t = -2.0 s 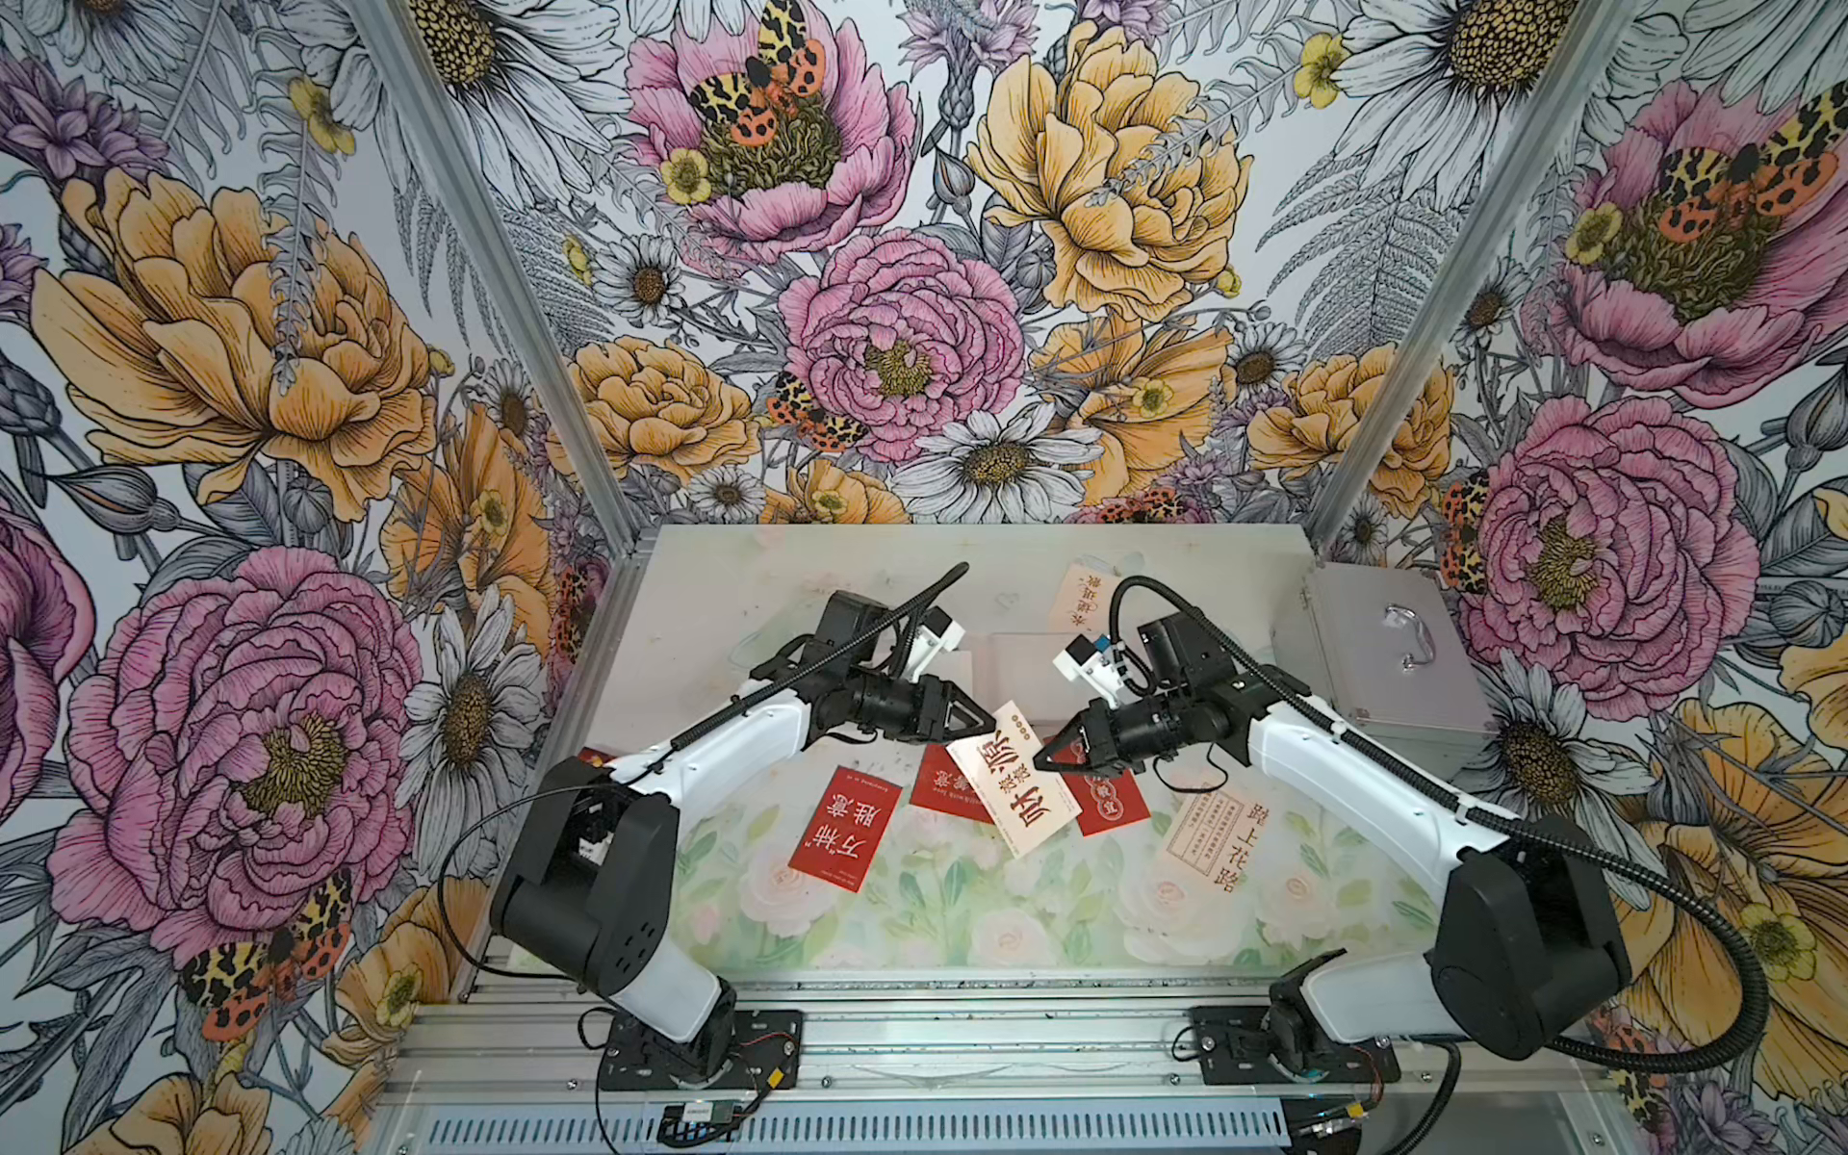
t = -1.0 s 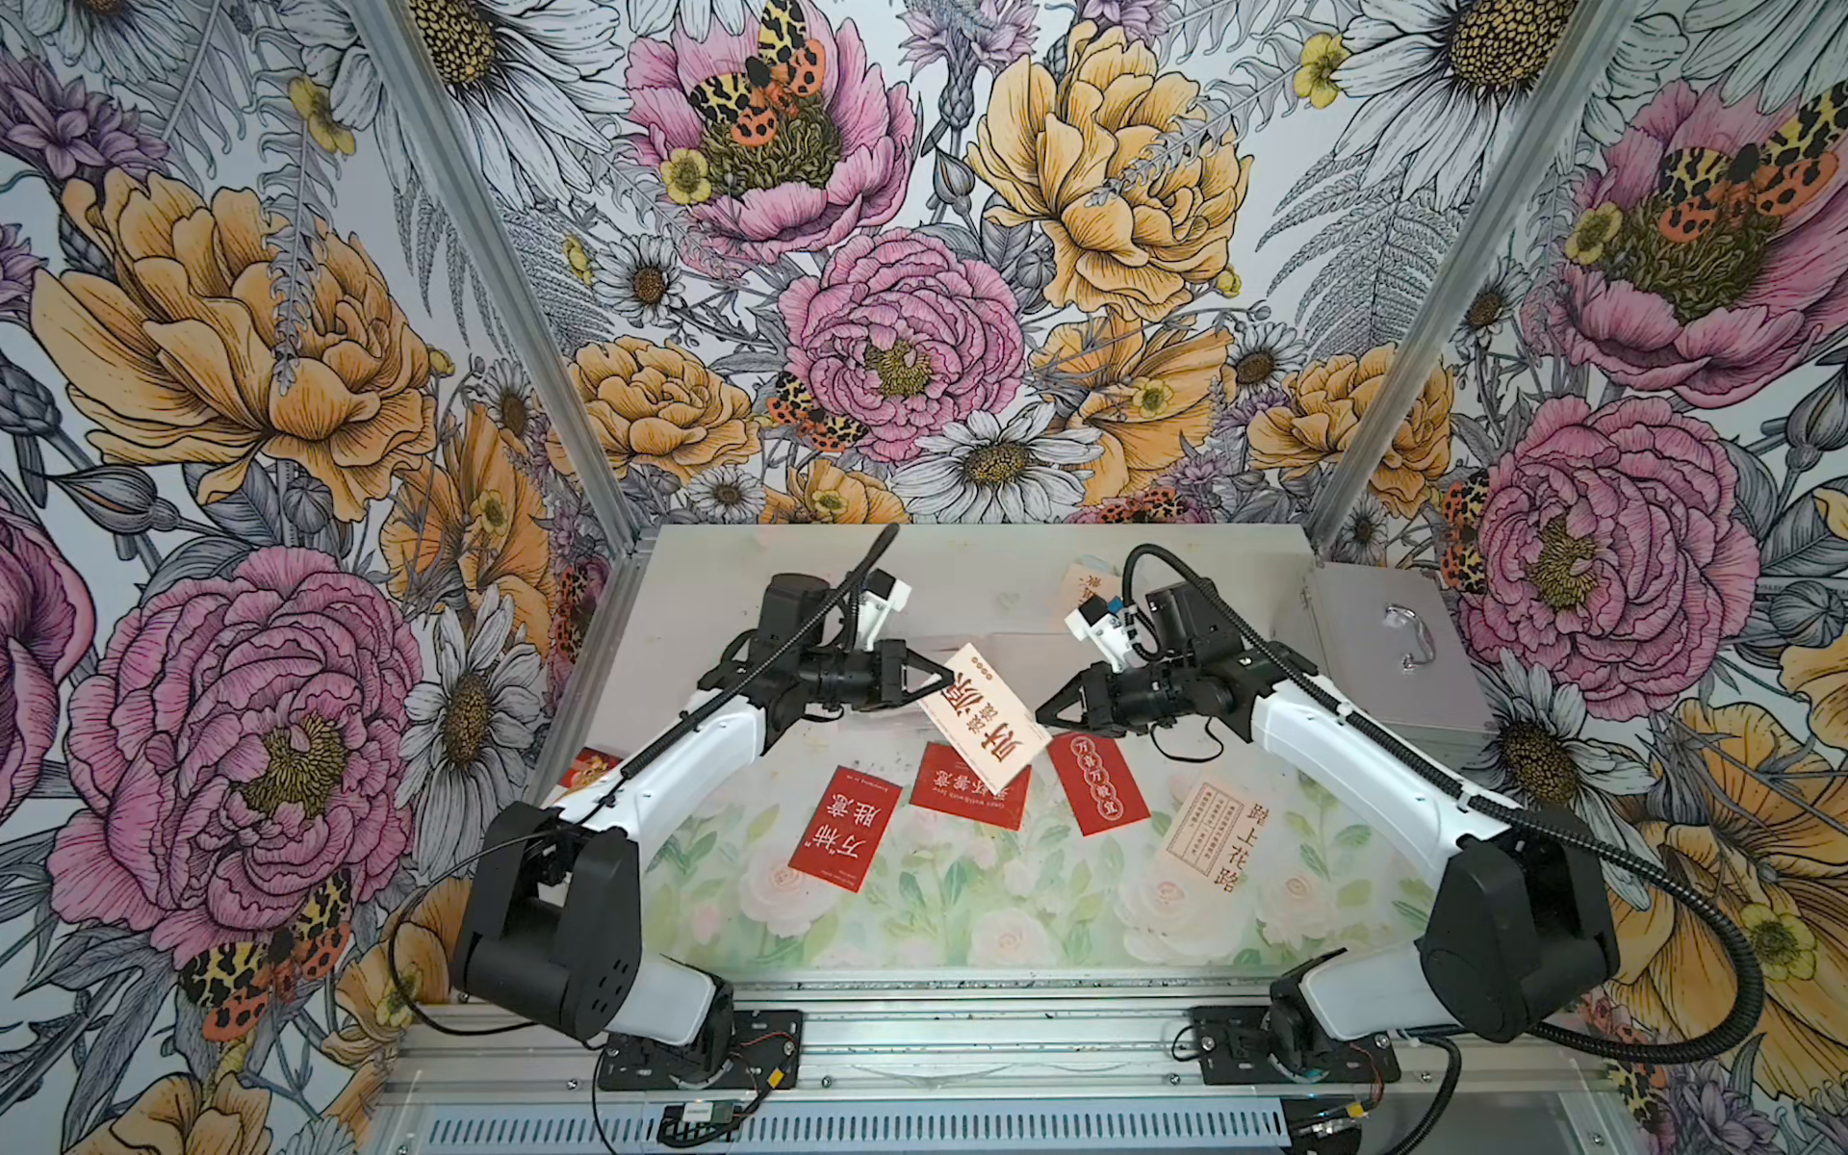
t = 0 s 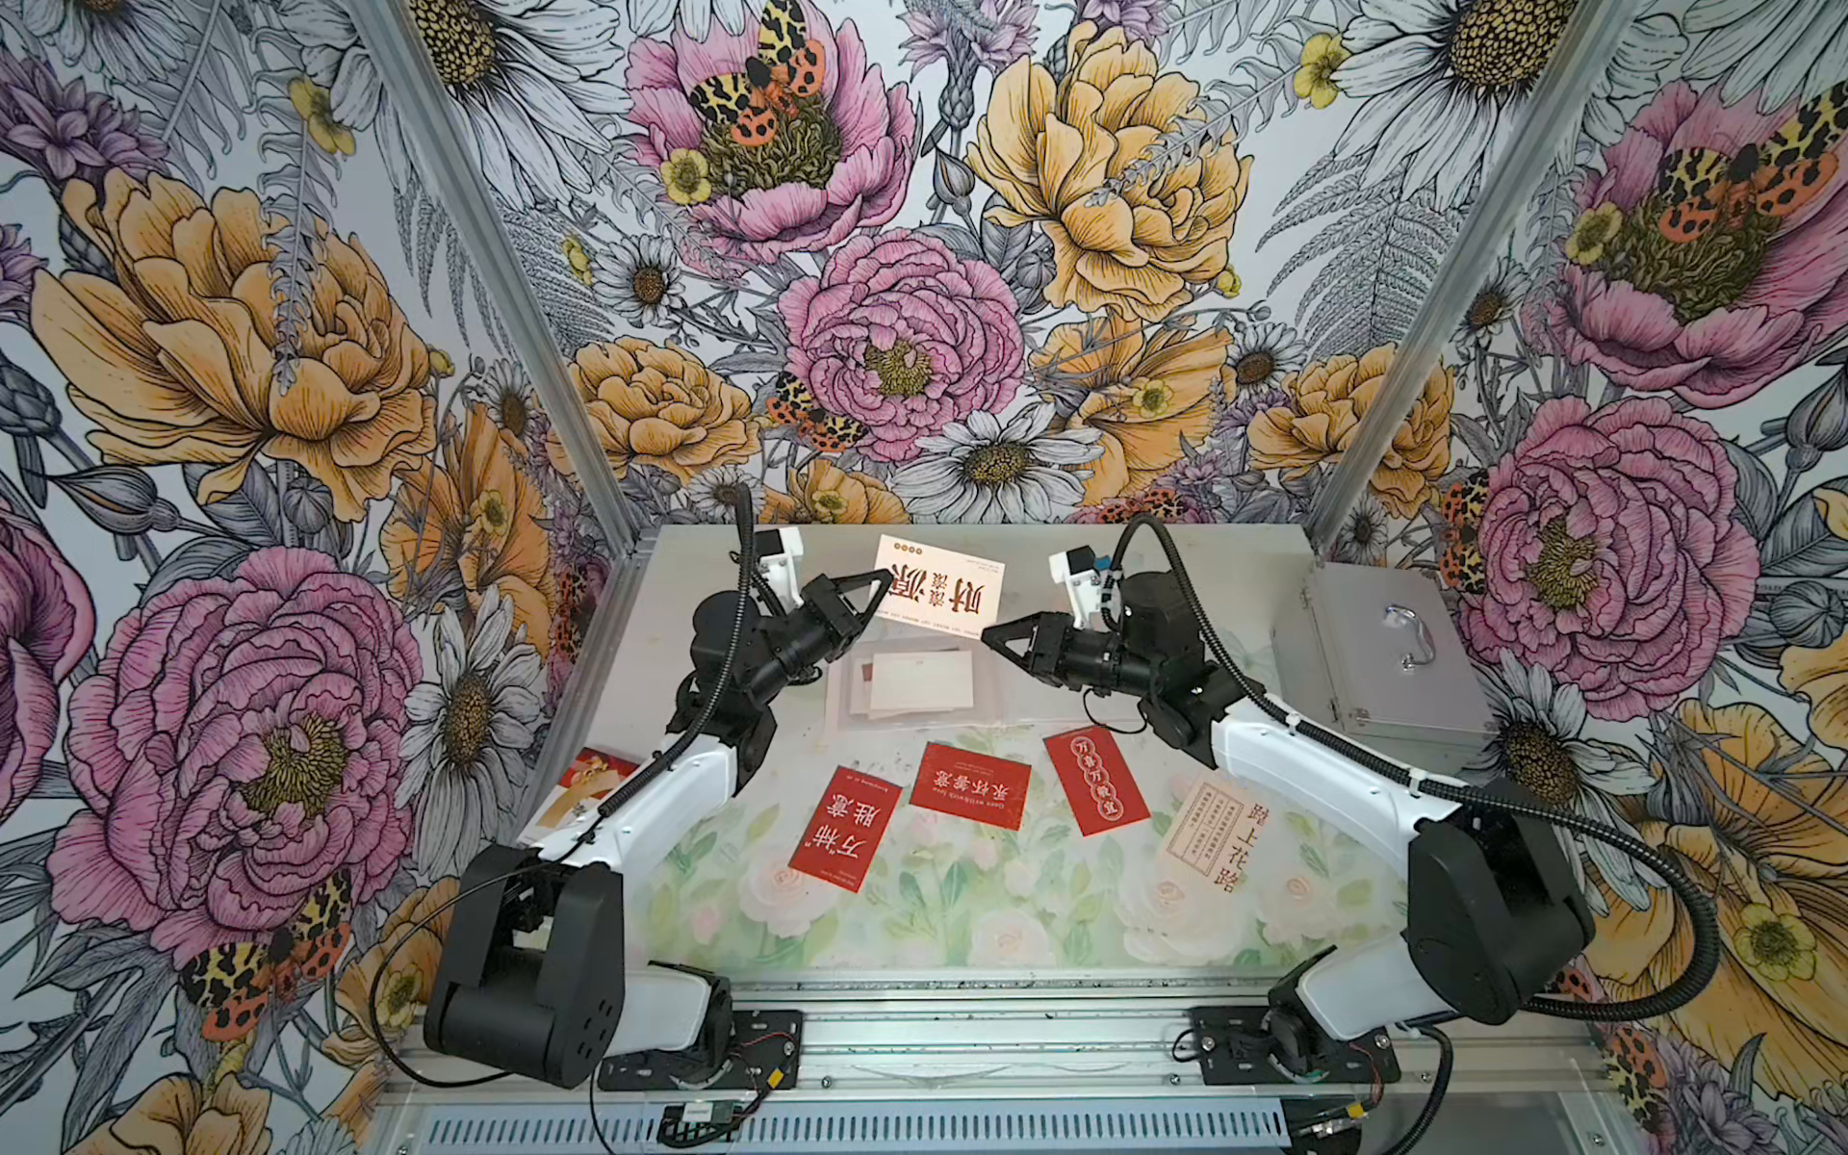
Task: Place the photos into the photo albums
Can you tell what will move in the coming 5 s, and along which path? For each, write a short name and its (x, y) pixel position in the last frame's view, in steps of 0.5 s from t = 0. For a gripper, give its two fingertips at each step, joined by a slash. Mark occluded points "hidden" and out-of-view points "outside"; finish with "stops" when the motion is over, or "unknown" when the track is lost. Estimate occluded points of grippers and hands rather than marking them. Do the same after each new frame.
cream card with large red characters: (938, 586) (941, 586) (970, 598) (1016, 652) (1037, 663) (1036, 660) (1016, 670) (1011, 667) (979, 676) (953, 679) (956, 676)
robot's left gripper: (890, 576)/(890, 576) (891, 577)/(891, 577) (861, 601)/(868, 586) (809, 672)/(825, 652) (812, 693)/(829, 674) (819, 696)/(835, 677) (830, 699)/(847, 681) (830, 700)/(847, 681) (833, 698)/(850, 679) (839, 703)/(855, 684) (816, 690)/(833, 670)
robot's right gripper: (986, 632)/(995, 638) (984, 599)/(989, 604) (1012, 602)/(1012, 603) (1057, 659)/(1057, 659) (1074, 665)/(1074, 665) (1060, 665)/(1061, 666) (1045, 673)/(1045, 674) (1039, 669)/(1039, 669) (1010, 676)/(1010, 676) (986, 675)/(986, 675) (995, 672)/(1008, 676)

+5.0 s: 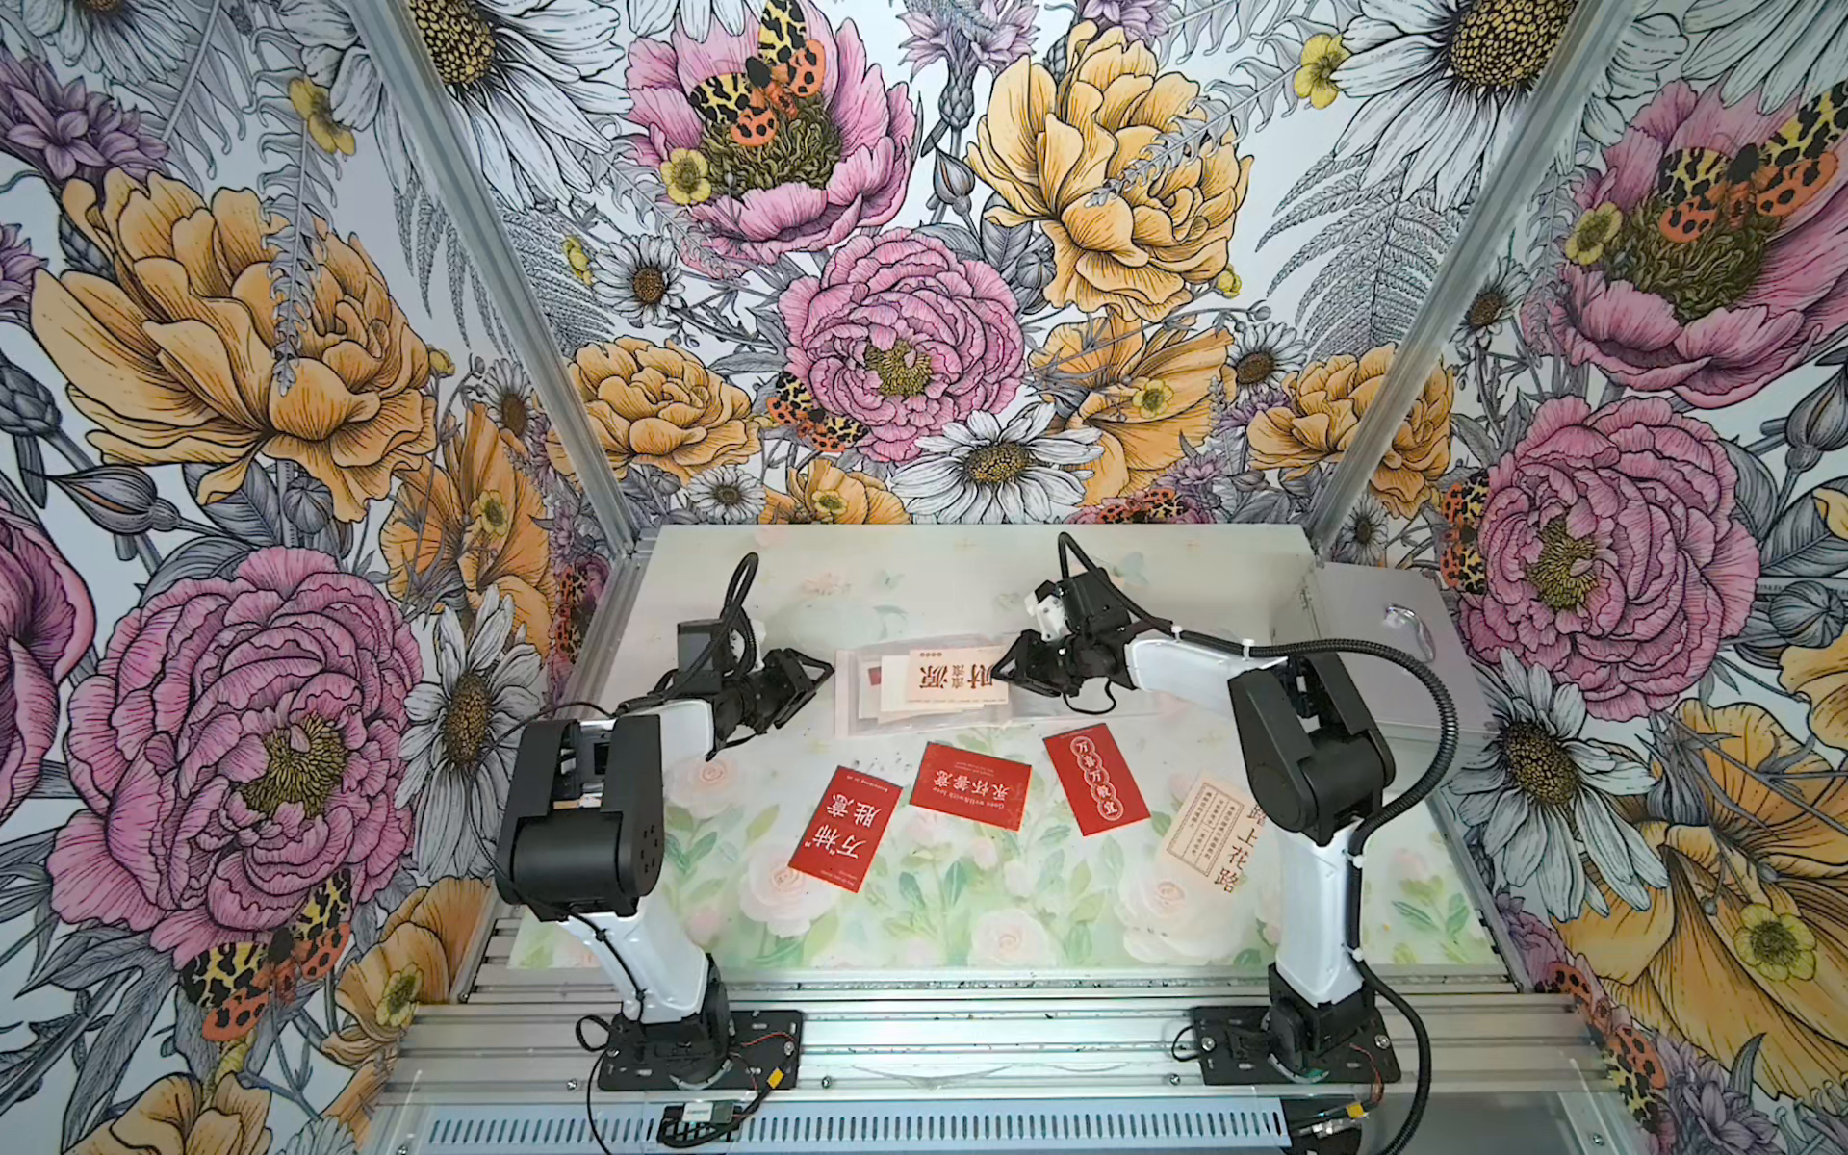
cream card with large red characters: (956, 676) (956, 679) (953, 679) (938, 683) (921, 690) (921, 690) (922, 687) stops
robot's left gripper: (816, 690)/(833, 670) (825, 699)/(842, 680) (844, 701)/(862, 684) (847, 705)/(865, 688) (843, 704)/(861, 686) (827, 692)/(846, 675) (868, 726)/(891, 712) (868, 734)/(891, 720) (868, 702)/(891, 689) (904, 700)/(929, 690) (952, 725)/(977, 719)
robot's right gripper: (995, 672)/(1008, 676) (1019, 668)/(1019, 668) (1007, 666)/(1008, 666) (988, 666)/(988, 666) (961, 670)/(962, 670) (988, 680)/(988, 680) (1033, 719)/(1035, 719) (1094, 757)/(1096, 757) (1122, 766)/(1128, 767) stops

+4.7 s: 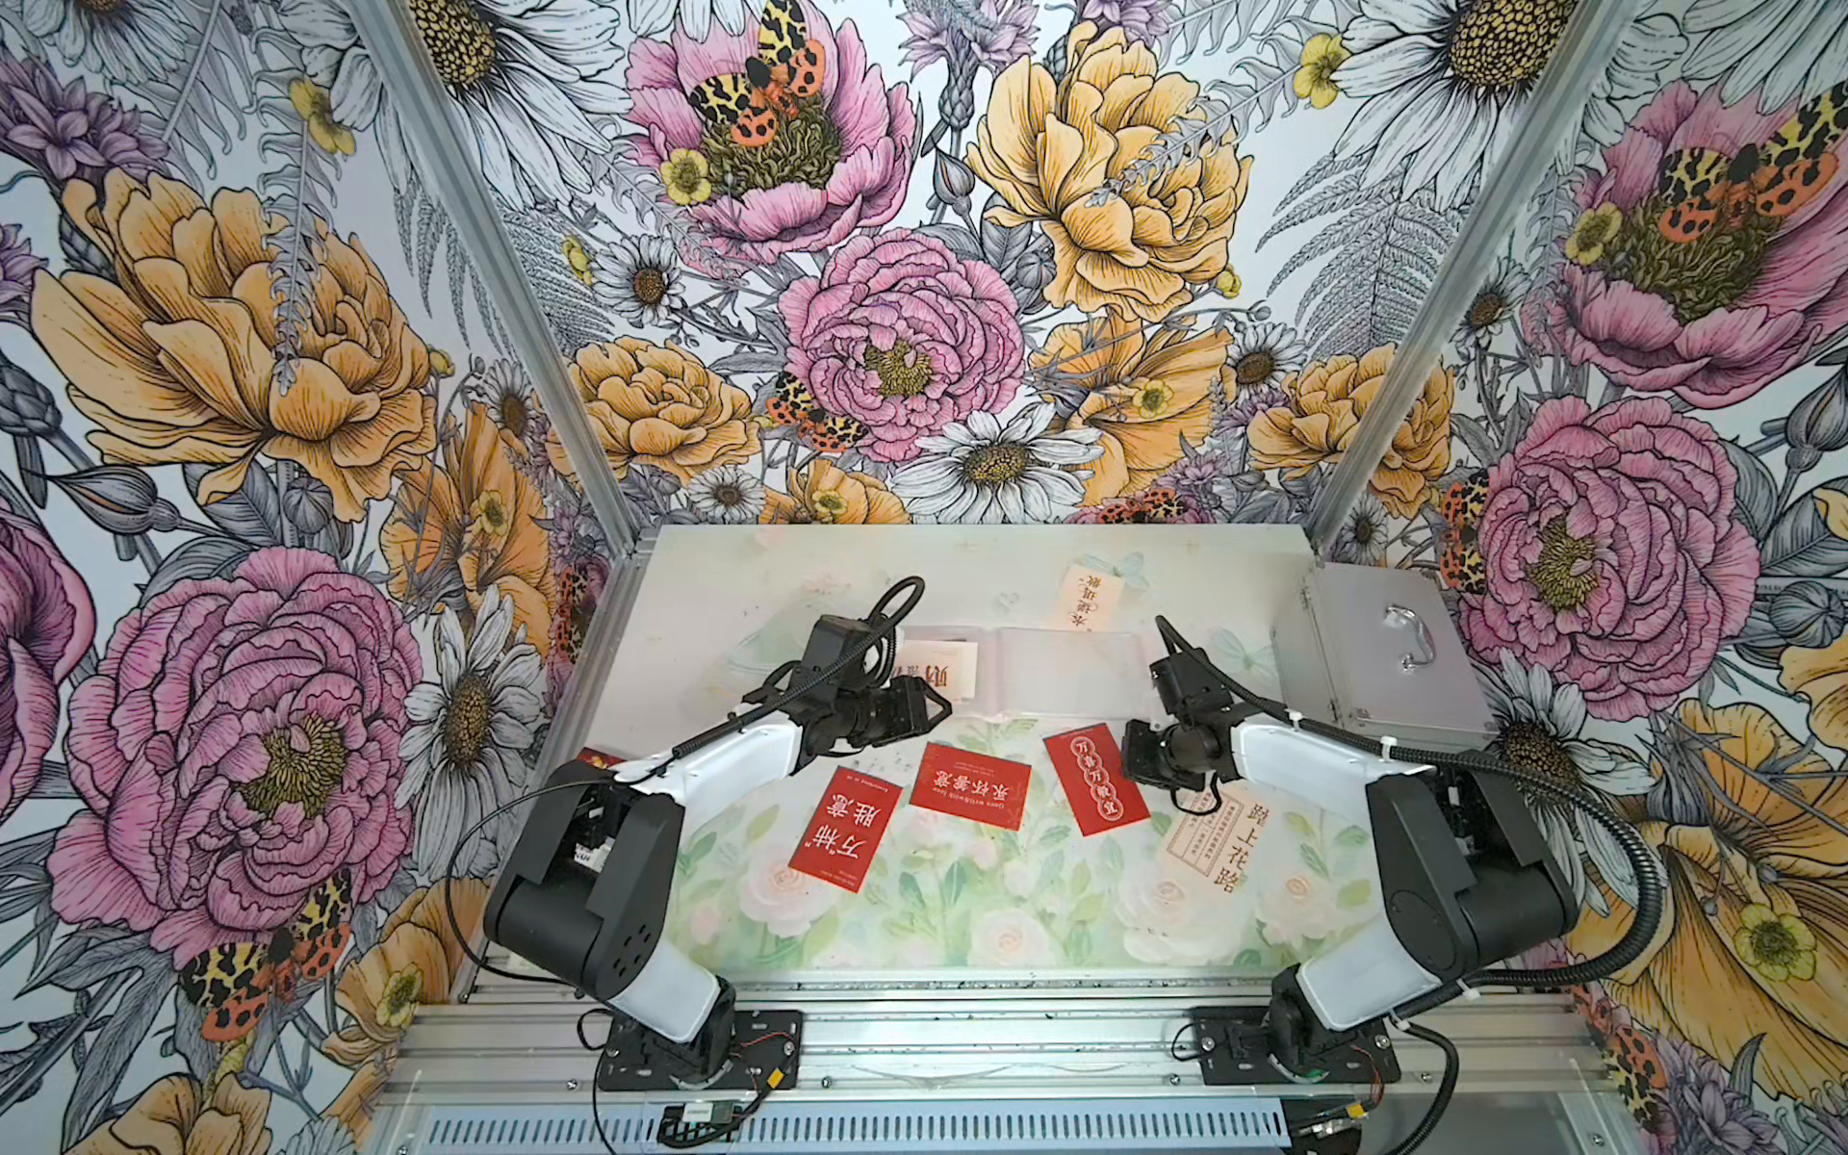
robot's left gripper: (923, 717)/(949, 709) (969, 742)/(994, 736) (1008, 760)/(1034, 755) (1040, 777)/(1066, 773) (1056, 778)/(1082, 774) (1058, 778)/(1083, 774) (1058, 777)/(1083, 773) (1058, 777)/(1084, 773) (1059, 777)/(1084, 773) (1058, 776)/(1083, 772) (1034, 740)/(1059, 735)
robot's right gripper: (1125, 765)/(1135, 768) (1126, 763)/(1136, 766) (1126, 756)/(1136, 760) (1123, 757)/(1133, 761) (1111, 757)/(1121, 760) (1104, 754)/(1112, 758) (1104, 742)/(1112, 746) stops

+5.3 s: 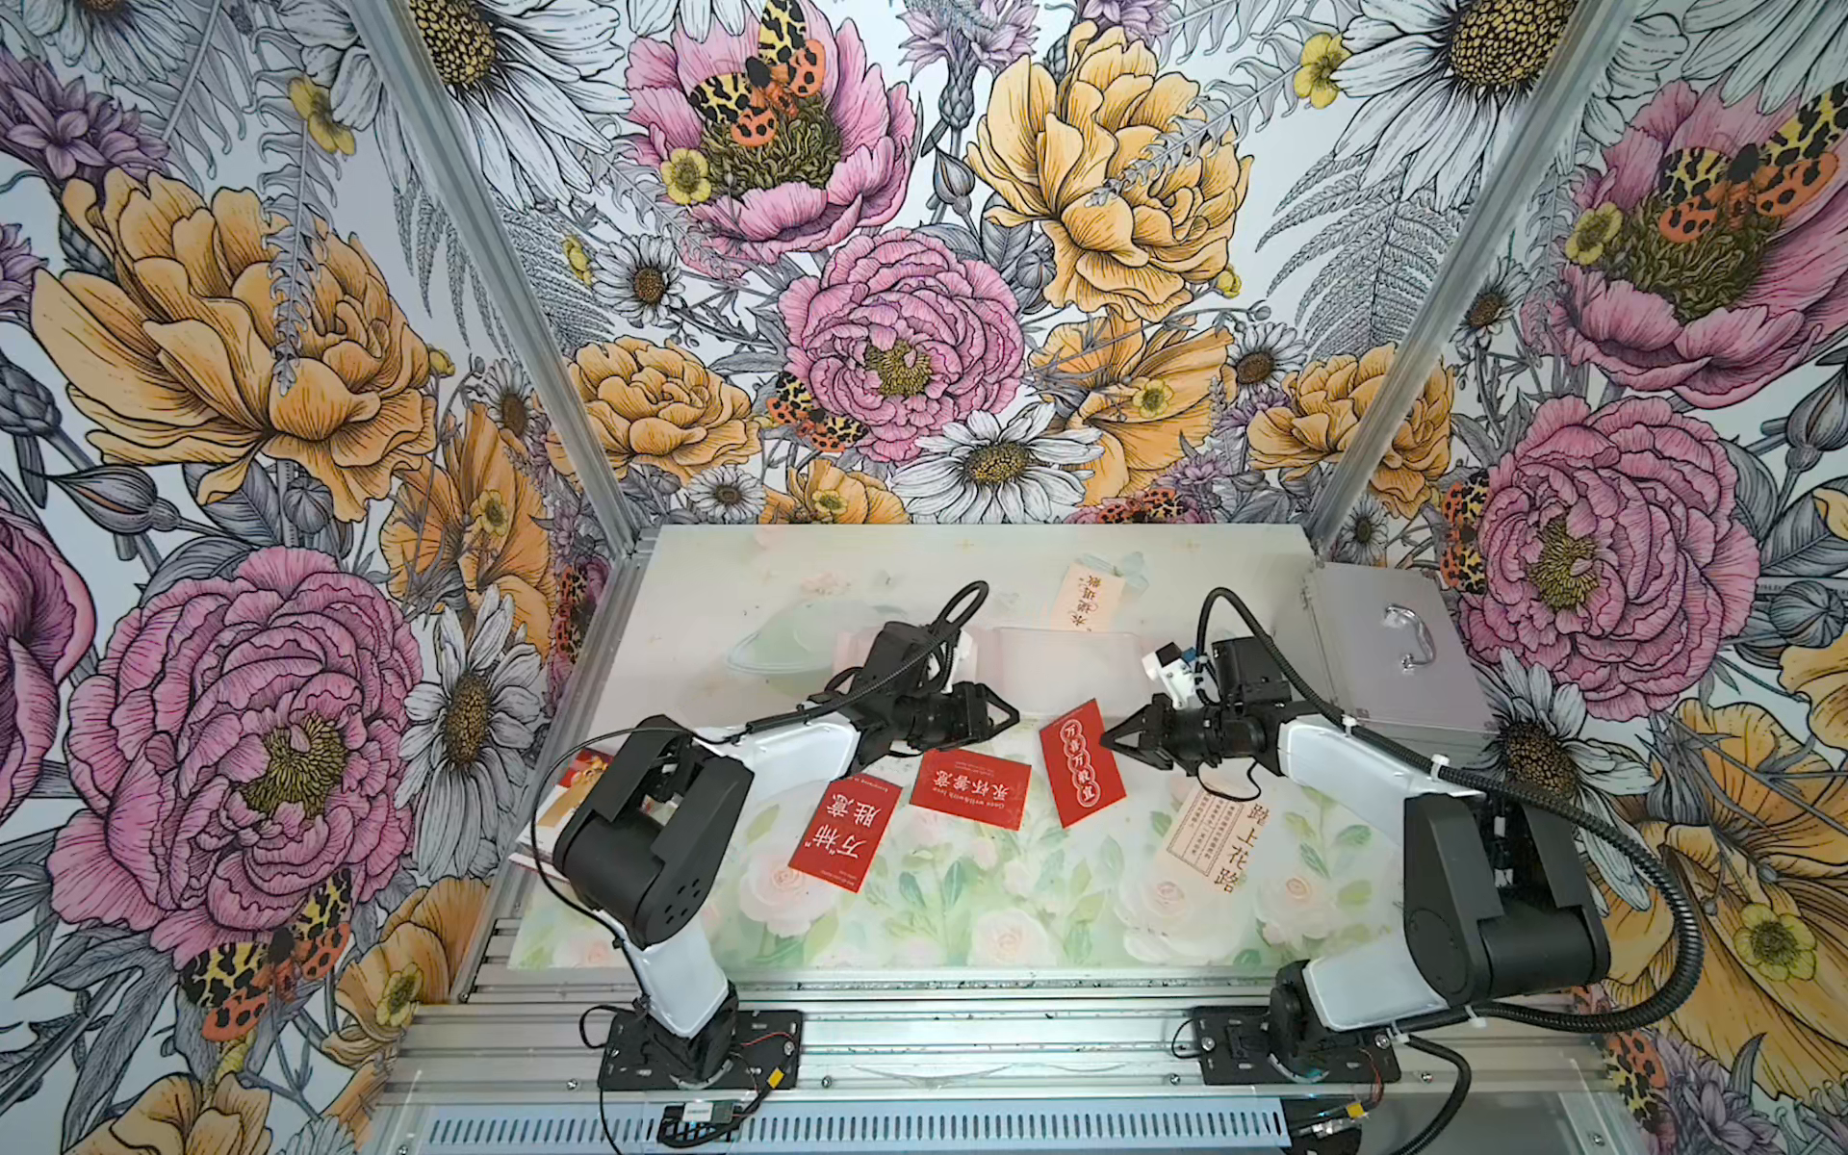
red card with a row of white circles: (1080, 762) (1071, 757) (1048, 759) (1025, 774) (1025, 772) (1029, 773) (1037, 774) (1039, 765) (979, 707) (953, 666) (932, 650)
robot's left gripper: (994, 724)/(1017, 717) (949, 697)/(967, 692) (967, 706)/(982, 702) (984, 703)/(998, 699) (999, 715)/(1012, 712) (996, 733)/(1008, 732) (999, 737)/(1003, 737) (1003, 730)/(1003, 730) (942, 690)/(942, 690) (902, 657)/(902, 657) (881, 654)/(881, 654)
robot's right gripper: (1101, 741)/(1101, 741) (1094, 731)/(1094, 731) (1069, 735)/(1070, 736) (1047, 744)/(1048, 744) (1047, 741)/(1047, 741) (1047, 737)/(1047, 737) (1047, 735)/(1047, 736) (1055, 730)/(1055, 730) (1078, 707)/(1080, 709) (1101, 705)/(1110, 710) (1122, 694)/(1134, 699)

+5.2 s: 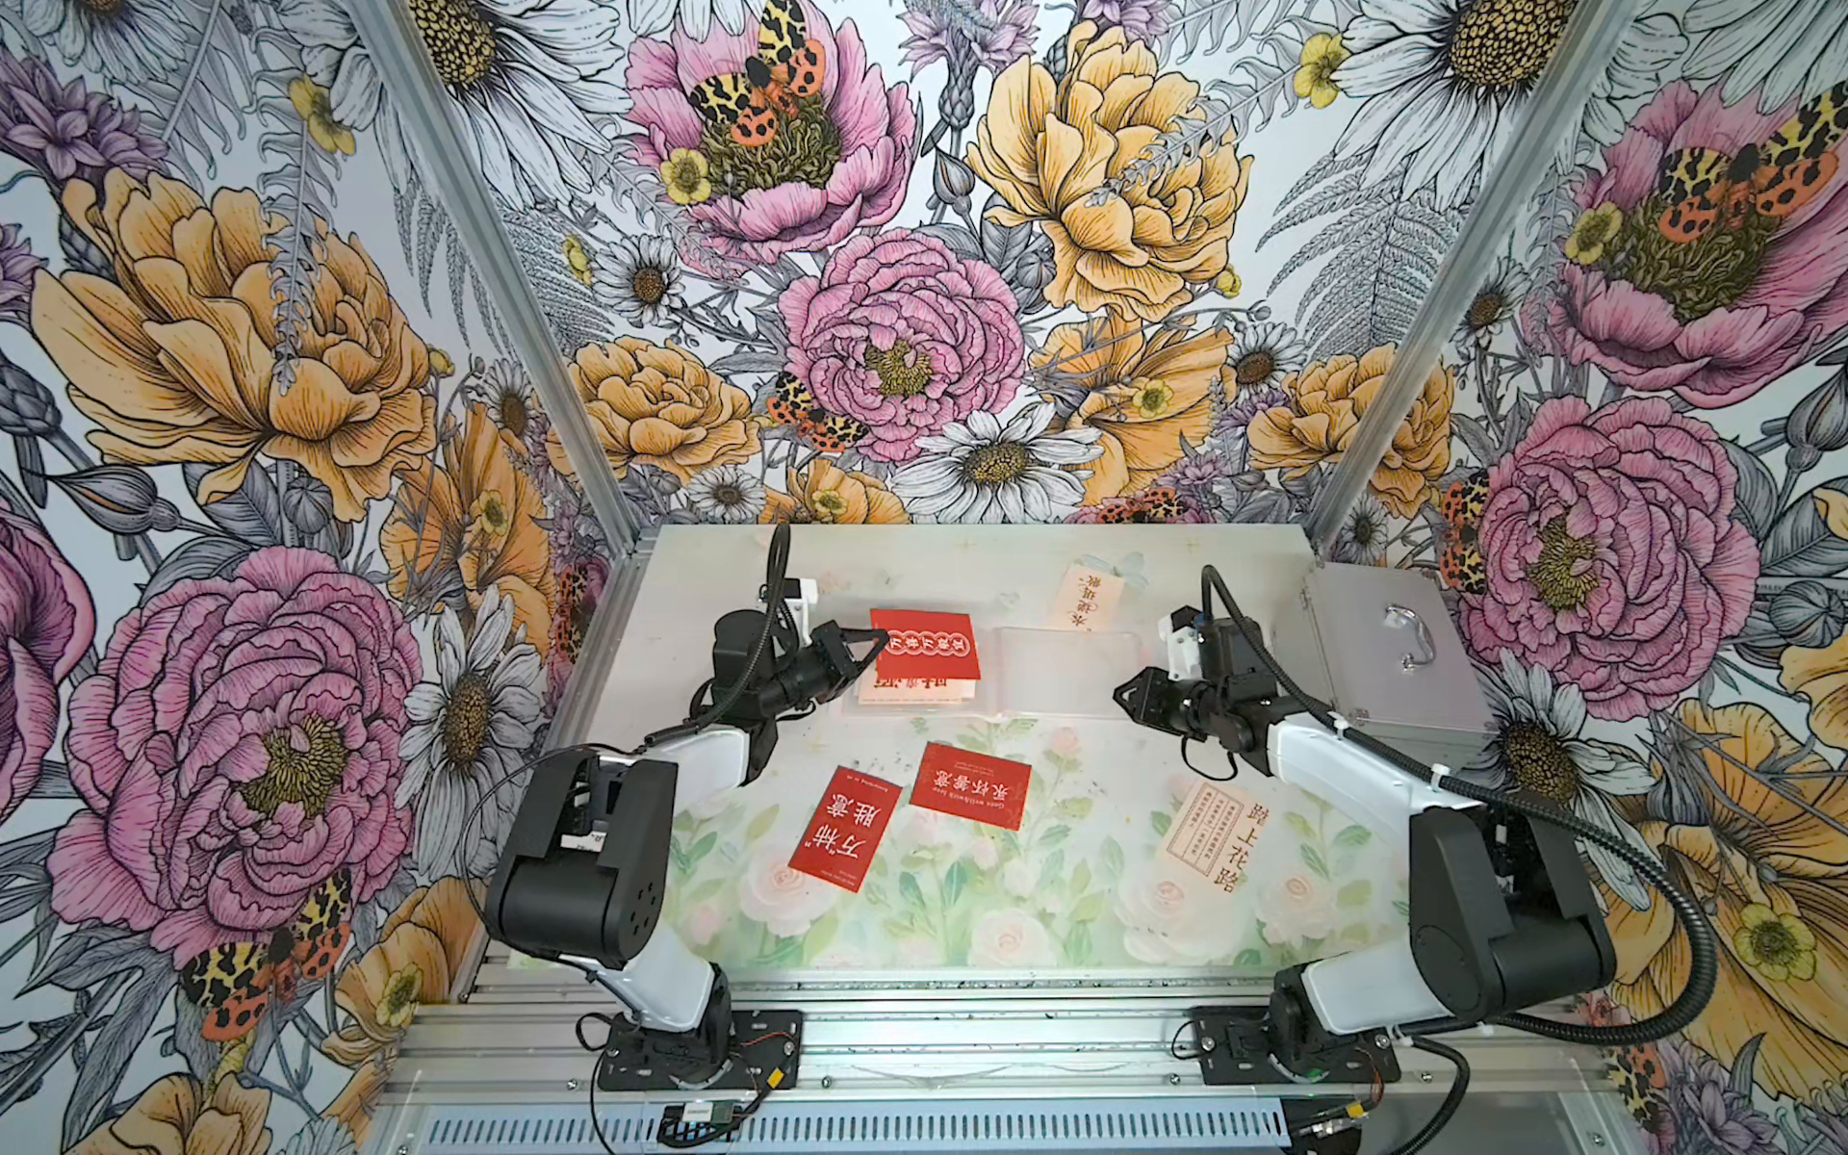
red card with a row of white circles: (924, 644) (951, 642) (951, 646) (949, 650) (950, 640) (959, 641) (968, 646) (975, 656) (989, 669) (1013, 667) (1020, 671)
robot's left gripper: (888, 637)/(888, 637) (924, 627)/(924, 627) (924, 633)/(924, 633) (922, 634)/(922, 634) (920, 626)/(920, 626) (927, 625)/(927, 625) (935, 633)/(935, 633) (945, 646)/(945, 646) (959, 657)/(959, 657) (981, 654)/(983, 654) (990, 659)/(995, 656)

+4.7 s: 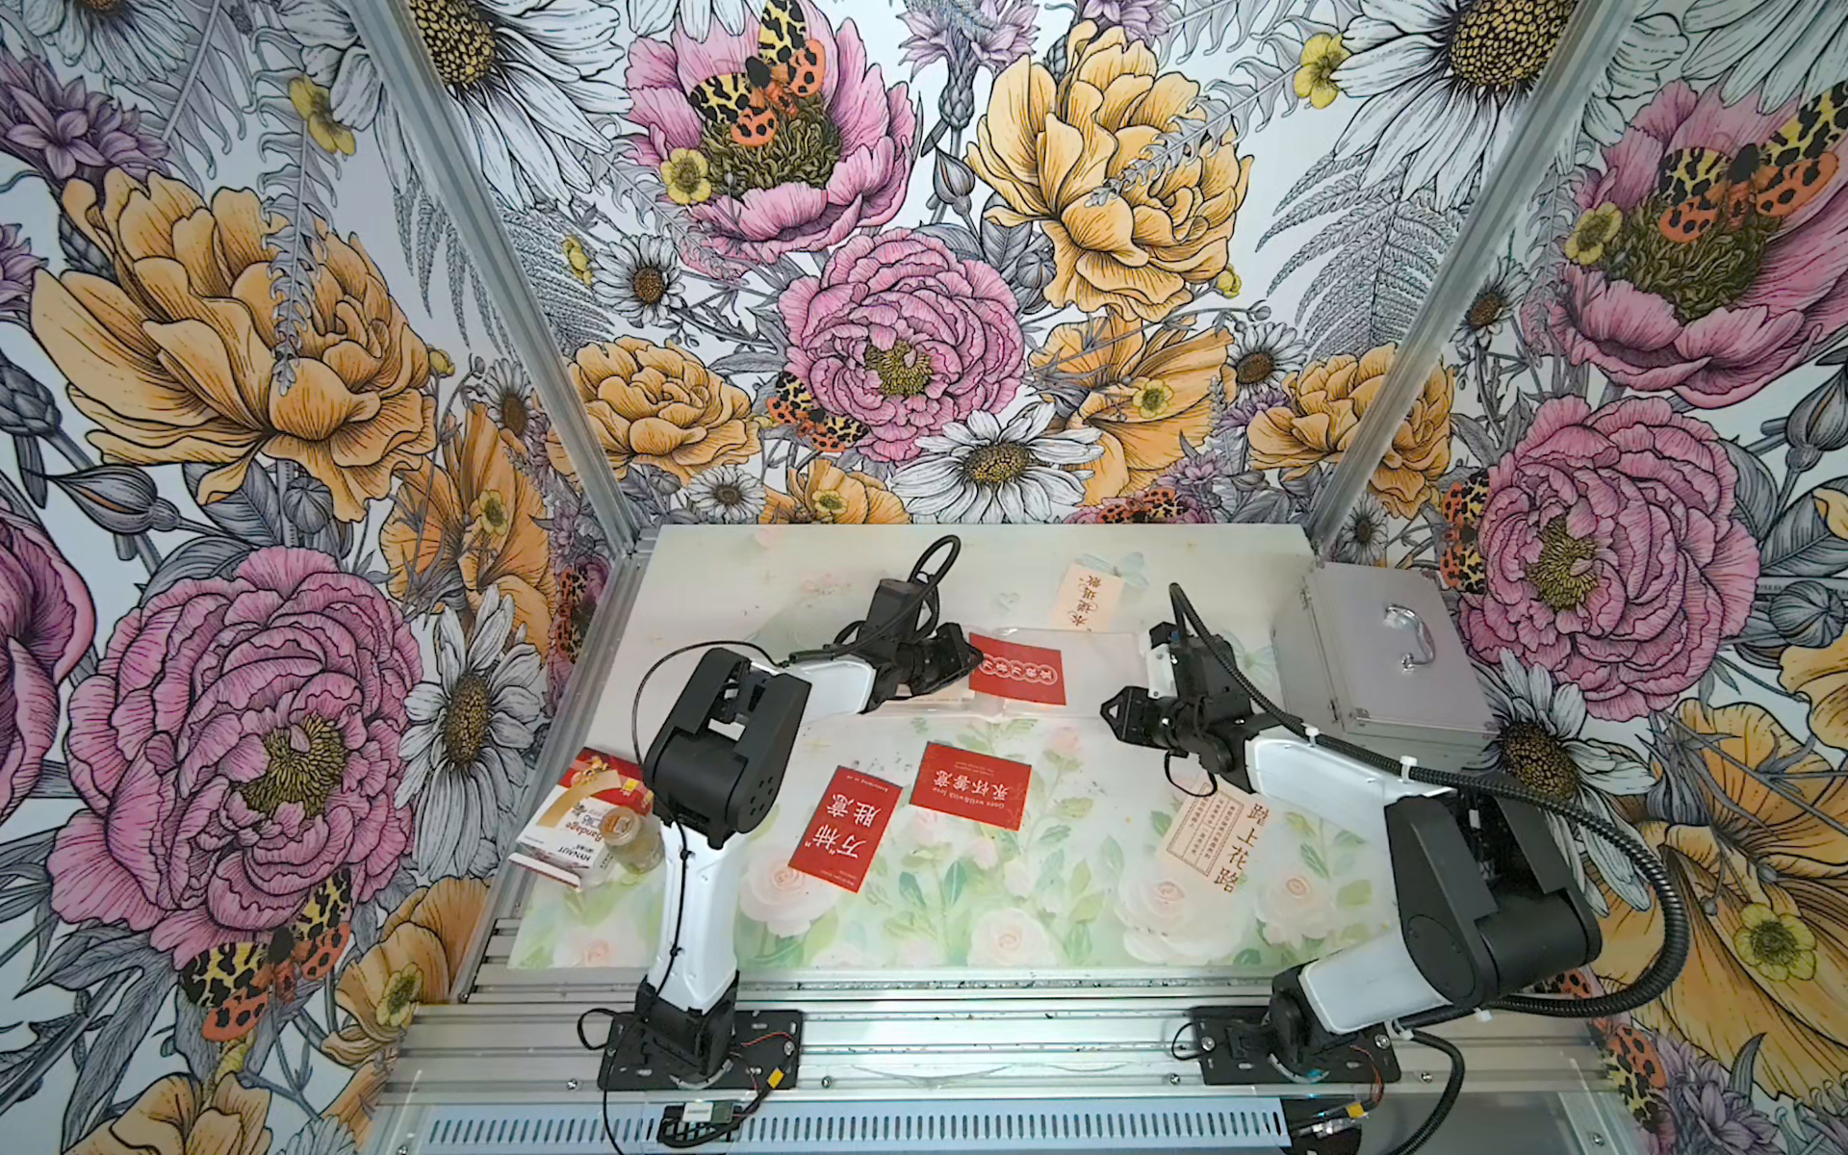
red card with a row of white circles: (1016, 670) (1022, 672) (1027, 674) (1028, 676) (1028, 676) (1028, 676) (1034, 676) (1048, 678) stops
robot's left gripper: (980, 659)/(983, 658) (991, 663)/(1000, 658) (976, 675)/(993, 668) (966, 677)/(977, 675) (971, 670)/(972, 670) (975, 669)/(975, 669) (981, 677)/(981, 677) (1000, 684)/(1000, 684) (1012, 679)/(1012, 679) (1009, 680)/(1011, 680) (1016, 665)/(1020, 665)

